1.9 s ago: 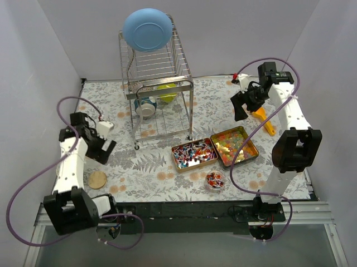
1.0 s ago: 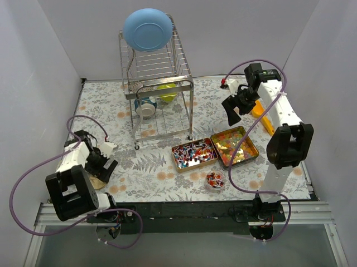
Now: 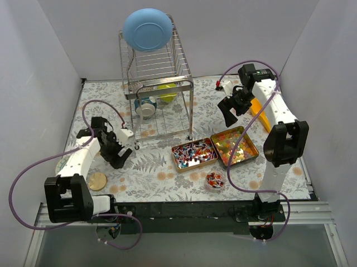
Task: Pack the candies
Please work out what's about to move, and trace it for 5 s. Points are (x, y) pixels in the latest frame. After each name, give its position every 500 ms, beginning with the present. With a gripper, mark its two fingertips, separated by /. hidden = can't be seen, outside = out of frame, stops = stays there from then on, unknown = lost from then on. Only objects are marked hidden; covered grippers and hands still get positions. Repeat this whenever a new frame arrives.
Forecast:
gold jar lid: (98, 181) (97, 181) (96, 182) (96, 182) (100, 170) (121, 158) (152, 165) (189, 174) hidden hidden hidden
robot's left gripper: (111, 155)/(122, 167) (100, 170)/(114, 182) (88, 176)/(105, 185) (88, 181)/(105, 188) (93, 169)/(107, 176) (113, 149)/(125, 159) (145, 164)/(150, 180) (182, 167)/(187, 184) (202, 175)/(207, 192) (211, 169)/(216, 187) (216, 171)/(220, 189)
robot's right gripper: (227, 126)/(237, 115) (228, 128)/(237, 117) (224, 127)/(233, 116) (221, 129)/(230, 117) (220, 129)/(229, 117) (223, 125)/(233, 113) (249, 112)/(263, 102) (260, 101)/(278, 92) (269, 98)/(288, 88) (272, 98)/(291, 89) (283, 96)/(304, 88)

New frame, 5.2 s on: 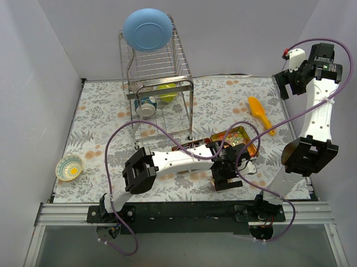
clear candy jar: (222, 180) (225, 180) (227, 180) (228, 180) (228, 179) (228, 179) (228, 179) (229, 178) (227, 178) stops
robot's left gripper: (217, 171)/(220, 189) (222, 170)/(226, 189) (224, 169)/(228, 189) (210, 169)/(213, 191) (196, 167)/(202, 189) (207, 172)/(212, 193) (219, 171)/(225, 191) (224, 171)/(229, 190) (229, 172)/(233, 189) (226, 172)/(230, 189) (226, 172)/(230, 189)
robot's right gripper: (282, 96)/(303, 88) (283, 97)/(304, 89) (282, 97)/(303, 89) (281, 100)/(301, 92) (264, 120)/(279, 110) (246, 144)/(252, 130) (247, 147)/(253, 132) (244, 165)/(245, 150) (237, 176)/(234, 160) (229, 179)/(224, 166) (222, 181)/(218, 170)

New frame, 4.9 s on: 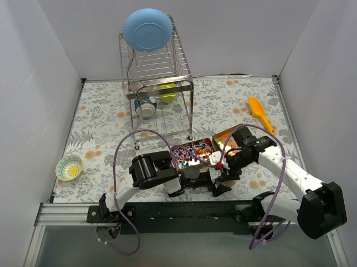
gold jar lid: (226, 177) (223, 177) (221, 178) (221, 178) (221, 179) (220, 178) (217, 174) stops
clear candy jar: (225, 180) (222, 179) (220, 180) (219, 180) (220, 181) (219, 181) (216, 177) stops
robot's left gripper: (226, 172)/(230, 189) (221, 173)/(225, 190) (219, 173)/(223, 190) (219, 172)/(224, 189) (221, 174)/(225, 191) (220, 173)/(224, 189) (217, 169)/(222, 186) stops
robot's right gripper: (222, 181)/(218, 170) (228, 174)/(224, 157) (222, 180)/(217, 164) (223, 184)/(217, 168) (227, 187)/(221, 170) (237, 193)/(231, 175) (228, 183)/(225, 164) (218, 180)/(214, 162) (220, 183)/(215, 164) (227, 185)/(223, 167) (221, 181)/(214, 163)

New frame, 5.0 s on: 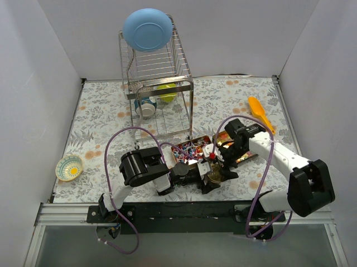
robot's right gripper: (221, 181)/(214, 163) (222, 182)/(212, 165) (234, 193)/(225, 175) (223, 178)/(217, 159) (219, 177)/(210, 160) (222, 180)/(213, 163) (226, 183)/(218, 165) (228, 183)/(223, 165) (219, 175)/(213, 159) (220, 178)/(213, 162) (223, 181)/(216, 163)

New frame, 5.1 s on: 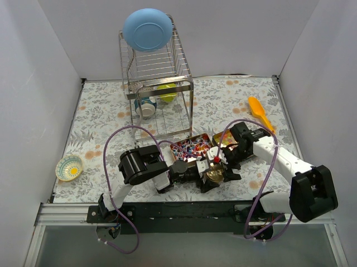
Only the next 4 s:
robot's left gripper: (214, 169)/(219, 185) (214, 170)/(218, 186) (213, 169)/(218, 185) (213, 169)/(218, 185) (214, 169)/(218, 185) (213, 168)/(218, 184) (208, 168)/(214, 187) (200, 176)/(205, 195) (192, 171)/(198, 191)
robot's right gripper: (224, 182)/(217, 164) (227, 183)/(222, 165) (220, 181)/(212, 163) (218, 181)/(209, 164) (216, 182)/(211, 164) (214, 179)/(213, 162) (212, 179)/(211, 161) (216, 172)/(217, 153) (221, 156)/(229, 138)

